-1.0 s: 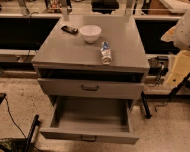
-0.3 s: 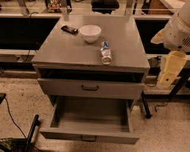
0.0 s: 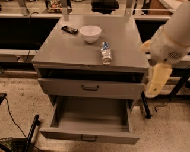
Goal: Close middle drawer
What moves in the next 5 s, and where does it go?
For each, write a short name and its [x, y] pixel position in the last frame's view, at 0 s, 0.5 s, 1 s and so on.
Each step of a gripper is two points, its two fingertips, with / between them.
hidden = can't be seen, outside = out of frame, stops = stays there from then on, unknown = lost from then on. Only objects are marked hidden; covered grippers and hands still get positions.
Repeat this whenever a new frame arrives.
robot gripper: [140, 49]/[149, 96] [126, 69]/[133, 115] [124, 74]/[131, 119] [122, 91]/[126, 134] [123, 98]/[125, 140] [125, 100]/[125, 140] [126, 101]/[126, 141] [125, 108]/[125, 143] [120, 121]/[120, 140] [119, 128]/[120, 135] [119, 131]/[119, 134]

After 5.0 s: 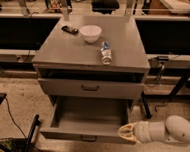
grey drawer with black handle: [91, 118] [91, 118] [91, 118] [91, 118] [91, 118] [91, 118] [91, 116] [91, 113] [91, 109] [92, 104] [92, 101]
robot gripper: [119, 131]/[119, 134] [119, 137]/[119, 139] [120, 142]/[120, 145] [121, 147]/[121, 150] [121, 148]/[121, 151] [118, 144]/[118, 146] [115, 140]/[115, 142] [114, 135]/[114, 138] [113, 129]/[113, 131] [113, 121]/[113, 123] [114, 115]/[114, 117]

